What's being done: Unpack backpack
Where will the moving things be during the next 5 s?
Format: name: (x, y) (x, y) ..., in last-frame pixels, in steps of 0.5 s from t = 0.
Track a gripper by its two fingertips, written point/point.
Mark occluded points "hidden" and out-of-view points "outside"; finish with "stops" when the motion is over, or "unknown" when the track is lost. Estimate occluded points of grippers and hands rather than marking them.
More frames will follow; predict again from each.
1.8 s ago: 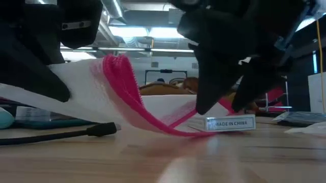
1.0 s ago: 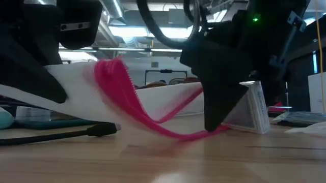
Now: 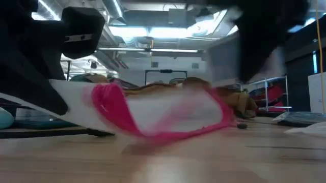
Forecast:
white mesh pouch with pink zipper: (126, 112) (127, 112) (127, 112) (128, 111) (124, 103) (120, 93) (108, 89) (88, 95) (97, 114) (99, 108) (123, 102)
left gripper: (65, 112)/(68, 105) (65, 112)/(68, 105) (66, 112)/(68, 106) (68, 112)/(70, 105) (73, 103)/(75, 96) (80, 91)/(82, 84) (53, 87)/(57, 81) outside outside outside outside
right gripper: (244, 81)/(255, 72) outside outside outside (198, 20)/(205, 18) (173, 36)/(180, 34) outside (81, 11)/(89, 9) (223, 3)/(229, 2) (214, 53)/(220, 43) (211, 55)/(216, 45)

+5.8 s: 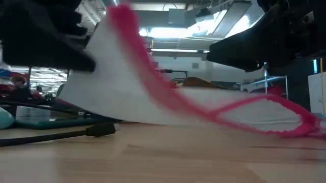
white mesh pouch with pink zipper: (160, 93) (181, 128) stops
left gripper: (94, 68)/(97, 60) (76, 43)/(93, 41) outside outside outside outside outside outside outside outside outside
right gripper: (207, 57)/(210, 48) (207, 59)/(210, 50) (208, 62)/(211, 52) (209, 63)/(212, 53) (209, 64)/(213, 55) (209, 65)/(213, 56) (208, 61)/(212, 52) (204, 57)/(206, 46) (199, 61)/(199, 50) (194, 65)/(191, 53) (193, 68)/(189, 57)

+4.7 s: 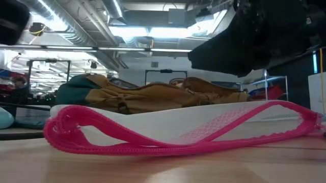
light blue calculator: (4, 118) (4, 118) (10, 120) (7, 120) (4, 120) (4, 119) (6, 119) (10, 121) (13, 121) (15, 122) (17, 122)
right gripper: (192, 66)/(188, 55) (193, 69)/(189, 58) (193, 70)/(190, 59) (186, 59)/(182, 47) (147, 59)/(143, 48) (87, 66)/(84, 59) (42, 80)/(39, 73) (20, 102)/(16, 94) (10, 110)/(6, 102) (9, 109)/(4, 102) (12, 109)/(6, 101)

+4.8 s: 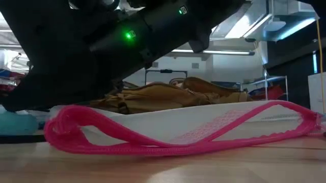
white mesh pouch with pink zipper: (181, 128) (181, 128) (182, 128) (183, 127) (184, 127) (186, 127) (194, 125) (194, 124) (192, 126) stops
light blue calculator: (15, 122) (20, 123) (23, 122) (23, 117) (23, 112) (20, 107) (7, 87) (5, 27) (15, 25) (21, 25) (14, 34)
black cable: (56, 138) (56, 139) (56, 138) (52, 134) (49, 130) (44, 123) (35, 107) (34, 101) (38, 120) (41, 136) (41, 136)
right gripper: (9, 109)/(5, 102) (15, 109)/(9, 101) (17, 109)/(11, 100) (17, 104)/(21, 99) (16, 99)/(30, 97) (24, 96)/(43, 97) (59, 100)/(63, 101) (58, 95)/(63, 97) outside outside outside

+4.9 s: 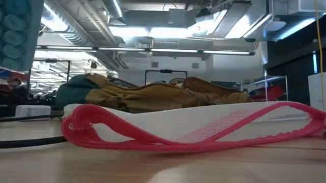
light blue calculator: (17, 32) (4, 43) (29, 30) (54, 17) (90, 4) (117, 11) (128, 22) (130, 19) (130, 20) (130, 22) (136, 20)
left gripper: outside outside outside outside outside outside (104, 0)/(104, 14) (107, 0)/(106, 12) (106, 0)/(105, 12) (105, 0)/(105, 13) (96, 0)/(102, 7)
right gripper: outside outside outside outside (169, 3)/(169, 10) (151, 10)/(154, 21) (147, 12)/(157, 26) (134, 11)/(150, 30) (131, 18)/(144, 30) (131, 26)/(139, 30) (139, 21)/(144, 23)

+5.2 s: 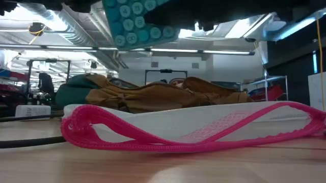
white mesh pouch with pink zipper: (191, 127) (191, 127) (191, 127) (191, 127) (191, 127) (191, 127) (203, 125) (213, 120) (219, 119) (218, 121) (217, 122)
light blue calculator: (140, 19) (146, 18) (151, 17) (151, 18) (151, 19) (150, 18) (148, 18) (148, 21) (149, 22) stops
black cable: (41, 136) (41, 136) (41, 136) (41, 136) (41, 136) (41, 136) (47, 136) (53, 137) (61, 138) (61, 136) (61, 134)
left gripper: (92, 0)/(102, 4) (59, 28)/(88, 27) (38, 52)/(81, 46) (58, 60)/(106, 49) (63, 75)/(122, 58) (47, 99)/(125, 74) (124, 160)/(162, 128) (148, 139)/(161, 124) (156, 128)/(161, 113) stops
right gripper: (144, 18)/(149, 20) (149, 19)/(153, 20) (152, 19)/(157, 20) (151, 19)/(156, 21) (150, 20)/(155, 21) (150, 19)/(154, 21) (149, 20)/(154, 21) (151, 25)/(155, 26) (151, 25)/(155, 27) (150, 27)/(155, 29) (150, 29)/(155, 30)

